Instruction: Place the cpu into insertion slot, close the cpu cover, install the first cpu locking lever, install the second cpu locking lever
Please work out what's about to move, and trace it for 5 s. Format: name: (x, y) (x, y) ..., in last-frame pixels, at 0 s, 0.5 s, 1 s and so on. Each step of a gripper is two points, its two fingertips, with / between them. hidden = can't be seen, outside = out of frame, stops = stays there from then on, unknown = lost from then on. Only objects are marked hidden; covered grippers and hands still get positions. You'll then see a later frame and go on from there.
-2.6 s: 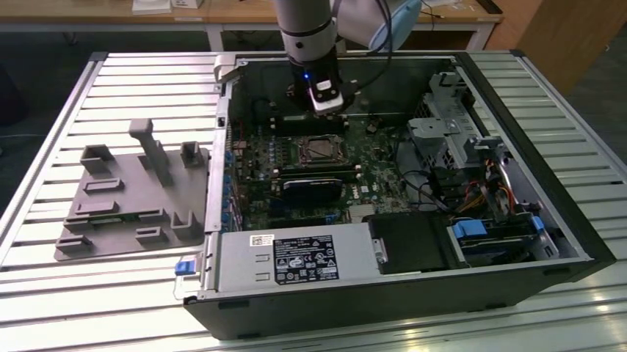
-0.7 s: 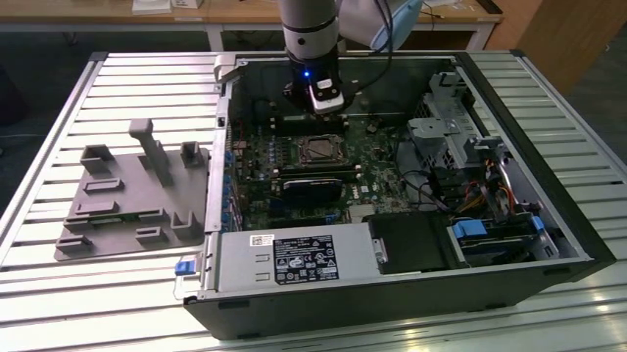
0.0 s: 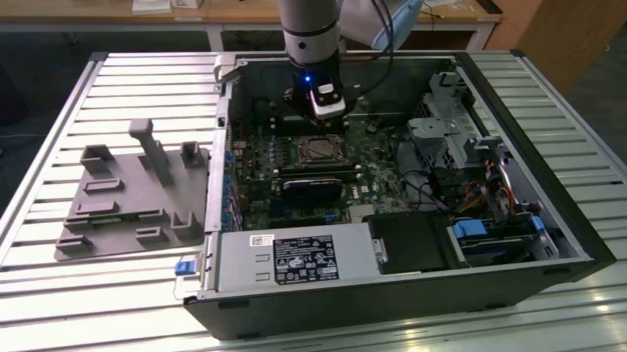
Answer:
gripper: (324, 137)/(324, 137) (325, 142)/(324, 142) (325, 147)/(325, 147) (325, 149)/(324, 149) (324, 151)/(324, 151) (324, 151)/(324, 151) (324, 151)/(324, 151) (324, 150)/(324, 150) stops

